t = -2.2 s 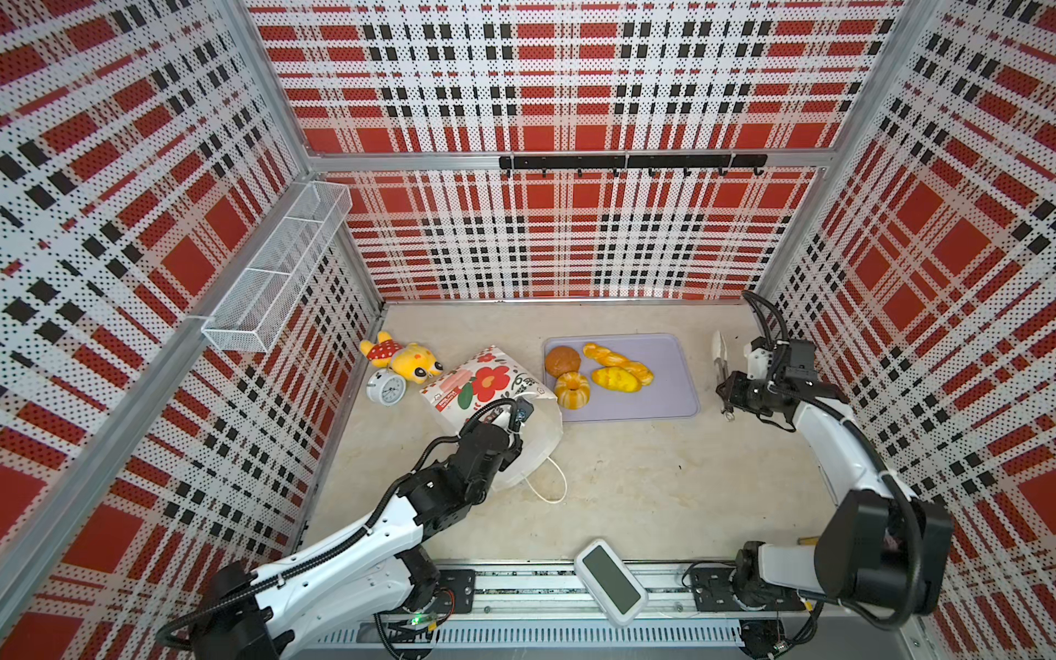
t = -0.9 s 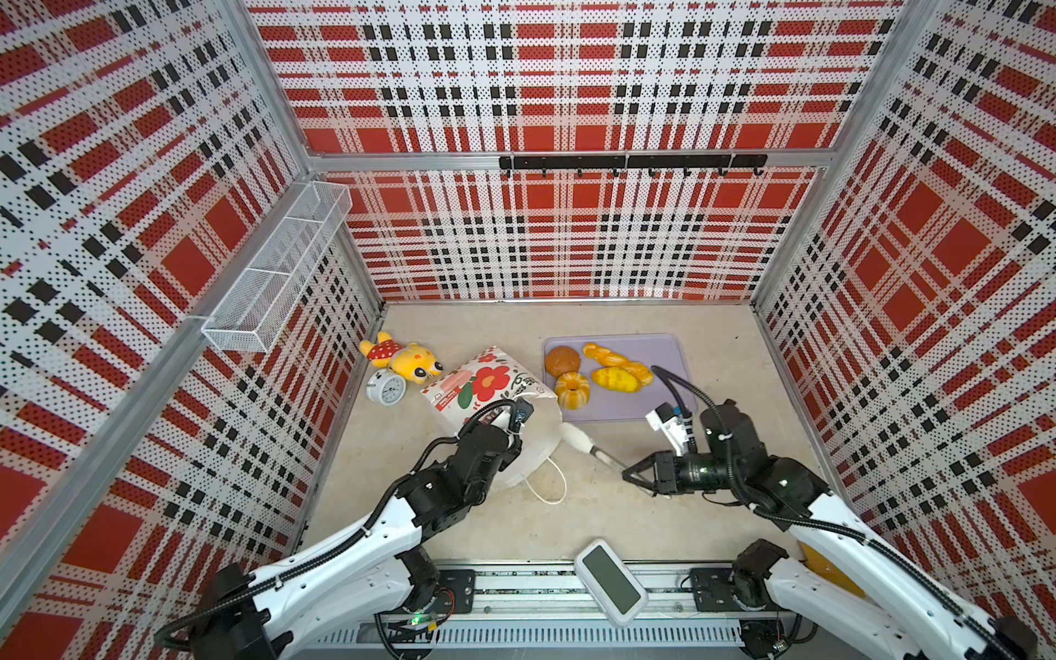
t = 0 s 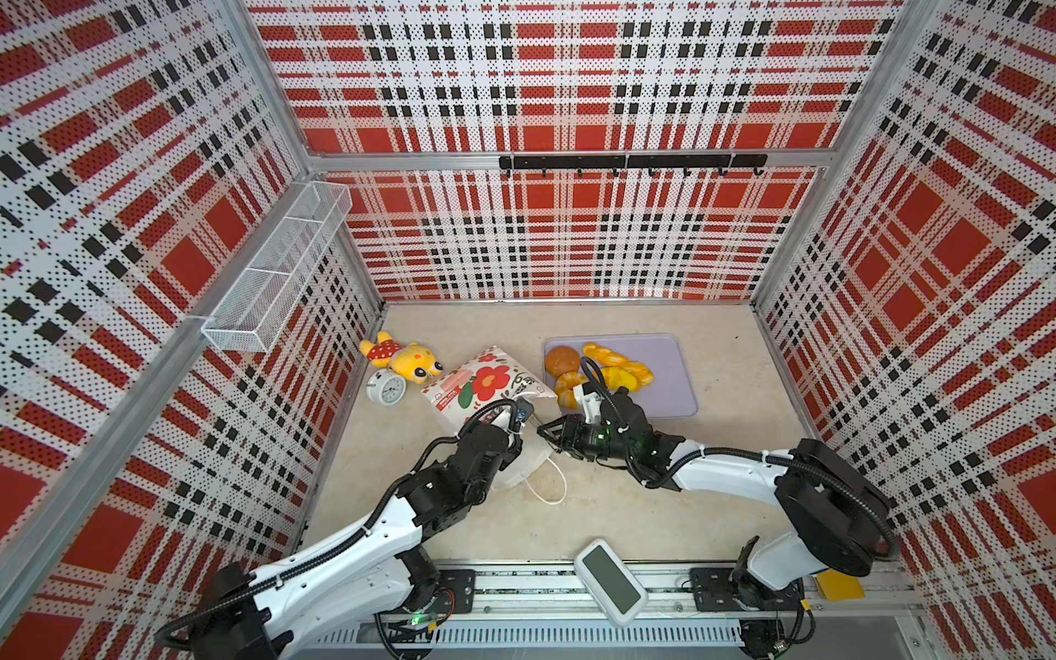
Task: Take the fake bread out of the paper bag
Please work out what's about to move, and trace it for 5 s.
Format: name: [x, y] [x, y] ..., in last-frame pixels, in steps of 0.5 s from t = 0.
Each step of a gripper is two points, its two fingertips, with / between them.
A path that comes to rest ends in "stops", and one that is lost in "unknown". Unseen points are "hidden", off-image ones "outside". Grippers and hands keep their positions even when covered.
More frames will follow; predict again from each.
long bread loaf: hidden hidden hidden hidden [533, 416] [589, 383] [642, 366] [661, 367] [663, 368] [672, 373] [676, 375]
robot's right gripper: [539, 430]/[546, 436] [532, 416]/[540, 425] [530, 422]/[538, 431] [534, 426]/[539, 430] [578, 453]/[583, 455] [635, 442]/[642, 443] [685, 375]/[695, 374] [698, 378]/[706, 375] [696, 374]/[704, 372] [699, 377]/[711, 375] [688, 369]/[702, 368]

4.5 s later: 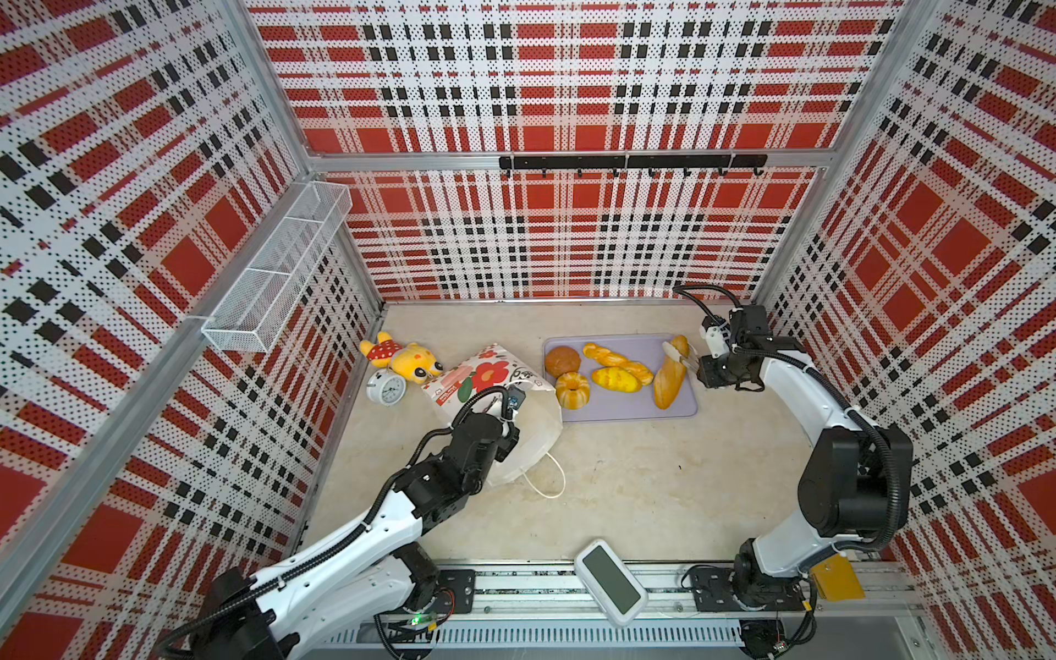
robot's right gripper: [699, 377]/[711, 375] [688, 369]/[702, 368] [694, 361]/[709, 361] [697, 359]/[708, 360] [630, 440]/[637, 441] [557, 457]/[565, 460] [521, 443]/[528, 448] [518, 450]/[527, 455] [508, 456]/[514, 458] [550, 463]/[556, 463] [561, 472]/[570, 472]

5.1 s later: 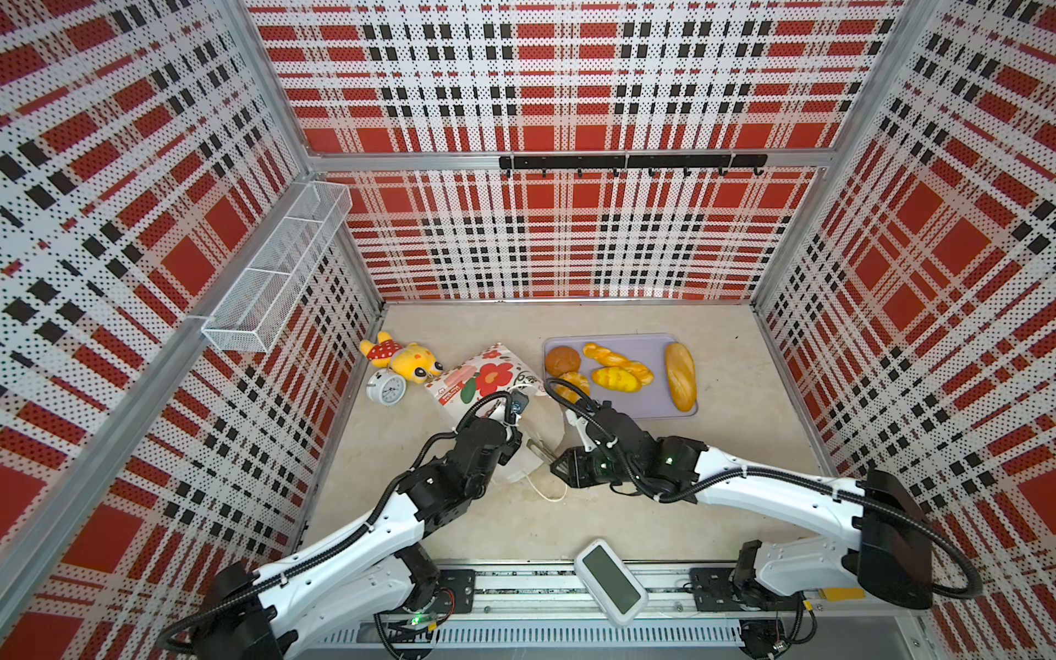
fluted ring bread: hidden hidden hidden hidden [541, 409] [605, 389] [626, 393] [632, 397] [620, 395] [613, 389] [610, 388]
robot's right gripper: [551, 469]/[562, 468] [547, 471]/[558, 466] [534, 463]/[546, 459] [536, 455]/[542, 453] [590, 472]/[597, 470] [664, 431]/[672, 431] [676, 416]/[685, 414] [660, 402]/[668, 400] [641, 406]/[649, 404] [633, 392]/[644, 388] [632, 395]/[643, 391]

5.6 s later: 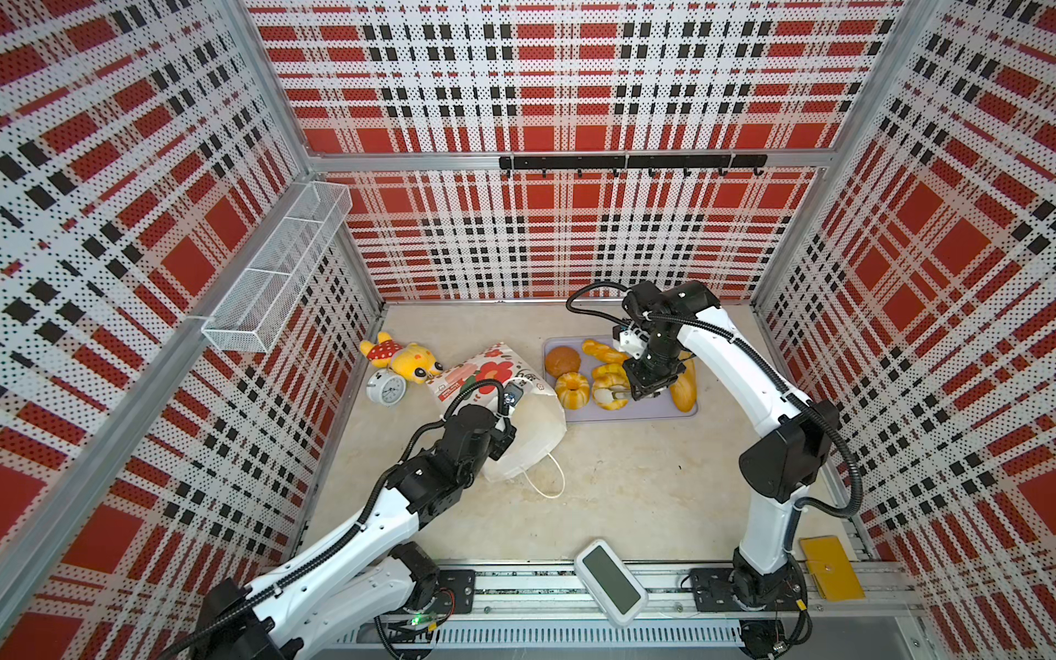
robot's right gripper: [635, 398]/[646, 393] [635, 395]/[647, 389] [643, 394]/[651, 390] [648, 432]/[655, 430] [646, 415]/[654, 413] [644, 421]/[651, 419] [600, 488]/[606, 481] [565, 453]/[576, 442] [548, 431]/[559, 420] [536, 434]/[541, 428] [548, 463]/[554, 458]

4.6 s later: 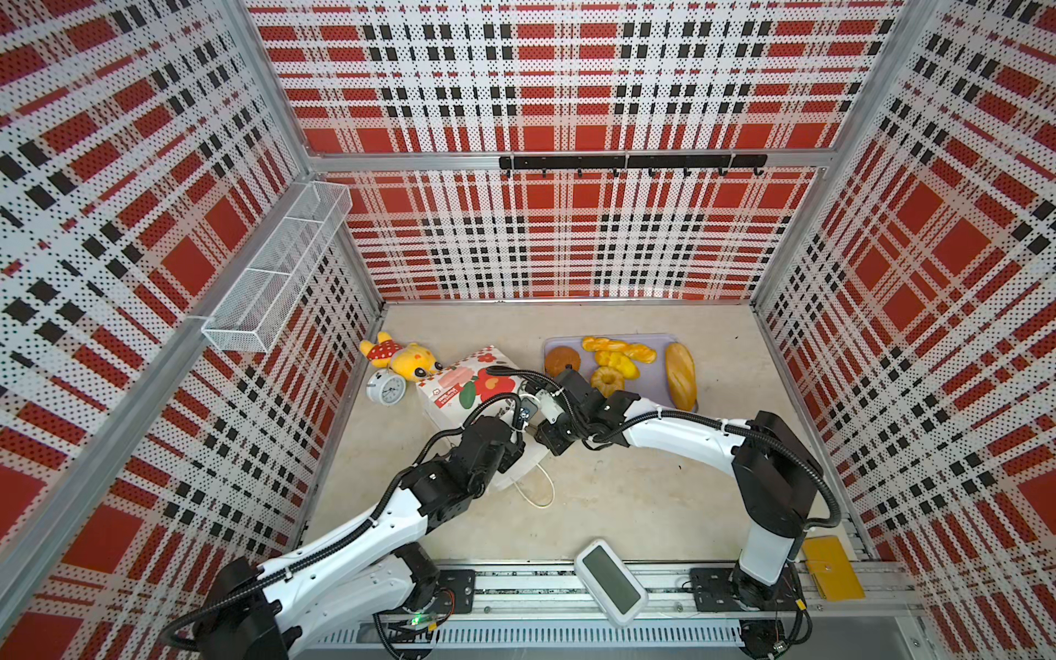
striped yellow bread roll: hidden hidden hidden hidden hidden hidden hidden [605, 398] [659, 377] [649, 385] [652, 386]
robot's right gripper: [536, 440]/[542, 434] [552, 464]/[559, 458] [553, 456]/[565, 449] [535, 469]/[549, 463] [527, 461]/[533, 459] [558, 473]/[566, 470] [599, 503]/[606, 500] [648, 453]/[657, 452] [678, 427]/[688, 428] stops

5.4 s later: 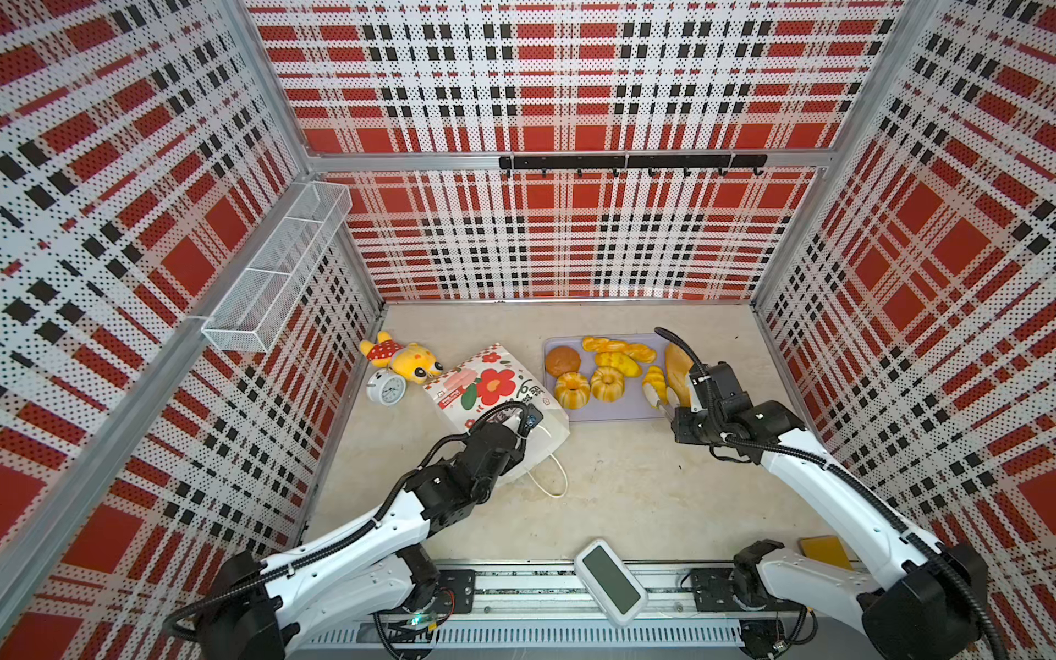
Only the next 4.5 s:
robot's right gripper: [674, 425]/[688, 426] [642, 458]/[651, 459] [560, 478]/[568, 479] [532, 428]/[537, 430] [518, 411]/[522, 415] [521, 446]/[526, 449] [544, 474]/[551, 475] [538, 472]/[550, 467] [523, 457]/[537, 449] [524, 451]/[541, 443]

